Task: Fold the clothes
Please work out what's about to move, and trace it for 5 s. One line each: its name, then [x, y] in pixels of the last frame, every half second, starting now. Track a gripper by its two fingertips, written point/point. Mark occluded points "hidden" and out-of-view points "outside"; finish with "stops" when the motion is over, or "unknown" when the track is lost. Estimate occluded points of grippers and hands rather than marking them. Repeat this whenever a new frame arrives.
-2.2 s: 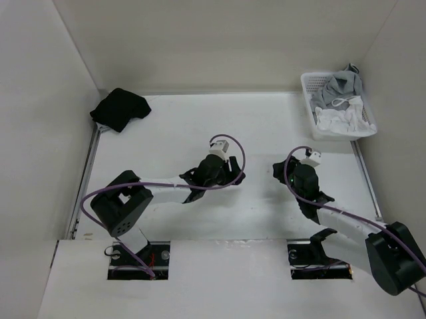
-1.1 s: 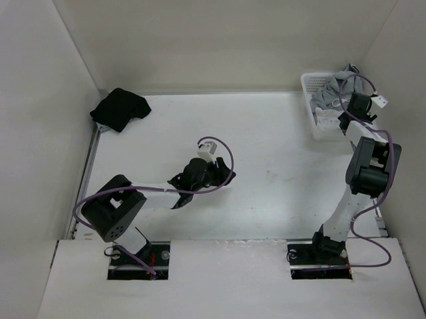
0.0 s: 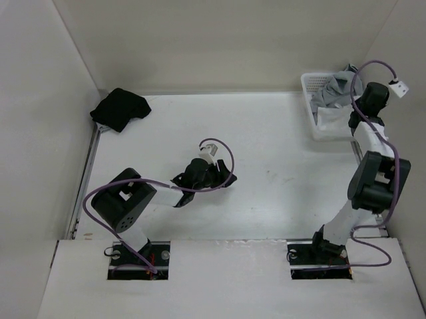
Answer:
white tank top: [341, 118] [307, 137] [260, 167] [238, 179] [238, 177] [238, 177] [238, 177] [236, 177] [236, 170] [238, 154] [235, 156]
robot's left gripper: [229, 177]/[236, 177] [222, 168]/[229, 168] [182, 147]/[188, 144] [190, 169]/[198, 167] [222, 204]/[227, 207] [218, 223]/[225, 228] [218, 220]/[224, 223] [220, 223]/[222, 224] [203, 206]/[205, 206] [206, 196]/[208, 196] [199, 112]/[200, 112]
robot's right gripper: [366, 101]/[366, 101] [333, 87]/[333, 87] [264, 122]/[264, 122] [247, 133]/[252, 134] [256, 188]/[257, 189] [256, 187]/[260, 188] [254, 188]/[259, 189] [252, 190]/[258, 192] [250, 196]/[255, 198] [242, 196]/[242, 196] [251, 114]/[251, 114]

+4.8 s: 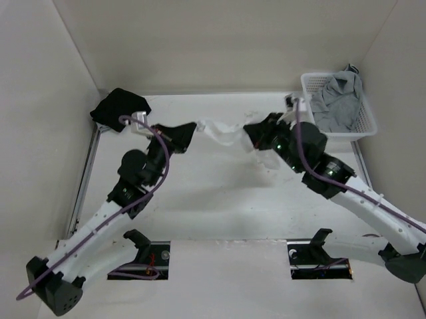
white tank top: [241, 138] [224, 186] [223, 190] [224, 190] [226, 184] [229, 162] [220, 156] [217, 133] [220, 95] [219, 153] [220, 183]
robot's left gripper: [193, 123]/[195, 122] [179, 182]/[180, 181] [179, 181]/[180, 180] [180, 181]/[181, 180] [181, 182]/[182, 182] [171, 142]/[172, 141] [139, 112]/[139, 112] [161, 93]/[162, 92] [157, 100]/[157, 99] [173, 181]/[174, 180] [172, 174]/[173, 173]
robot's right gripper: [244, 126]/[244, 126] [235, 206]/[244, 205] [245, 208]/[250, 209] [243, 211]/[247, 212] [252, 210]/[252, 210] [271, 161]/[271, 161] [299, 109]/[299, 109] [261, 83]/[261, 83] [264, 99]/[264, 99] [251, 203]/[251, 203] [258, 193]/[258, 193]

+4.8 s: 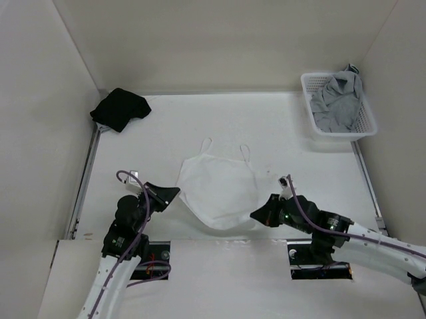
white tank top: [219, 189] [222, 174] [225, 161] [225, 161] [225, 161] [225, 161] [222, 163] [216, 180] [214, 185] [215, 176] [214, 181]
robot's left gripper: [177, 188]/[178, 187] [175, 153]/[176, 152] [182, 129]/[186, 125] [172, 170]/[178, 165] [178, 172]/[181, 171] [178, 172]/[180, 171] [176, 162]/[177, 161] [159, 145]/[160, 145] [171, 151]/[172, 150] [172, 146]/[174, 145] [167, 173]/[168, 172]
robot's right gripper: [251, 214]/[251, 214] [266, 165]/[266, 165] [266, 139]/[272, 143] [257, 181]/[259, 181] [259, 189]/[264, 191] [256, 191]/[259, 193] [256, 186]/[256, 186] [267, 178]/[267, 178] [264, 163]/[264, 163] [257, 159]/[257, 159] [257, 187]/[257, 187]

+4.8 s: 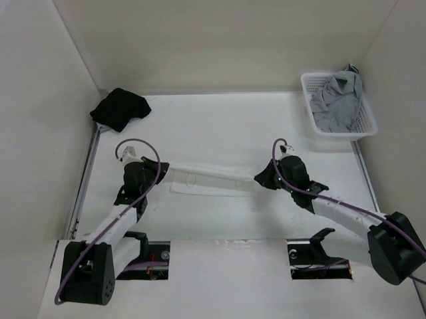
white tank top: [213, 180] [215, 183] [216, 185] [216, 185] [216, 185] [217, 185] [226, 188] [224, 186] [221, 185] stops
robot's left gripper: [166, 164]/[167, 163] [167, 180]/[168, 179] [164, 180]/[167, 176] [183, 176]/[187, 173] [177, 170]/[181, 167] [179, 168]/[183, 165] [189, 172]/[193, 169] [192, 167]/[196, 165] [177, 165]/[180, 162] [188, 174]/[192, 171] [178, 177]/[184, 174]
robot's right gripper: [255, 177]/[255, 177] [255, 192]/[255, 192] [255, 196]/[258, 197] [251, 182]/[251, 182] [255, 179]/[261, 182] [254, 190]/[257, 192] [265, 185]/[265, 185] [238, 170]/[238, 170] [200, 181]/[207, 180] [214, 189]/[214, 189] [216, 187]/[223, 187]

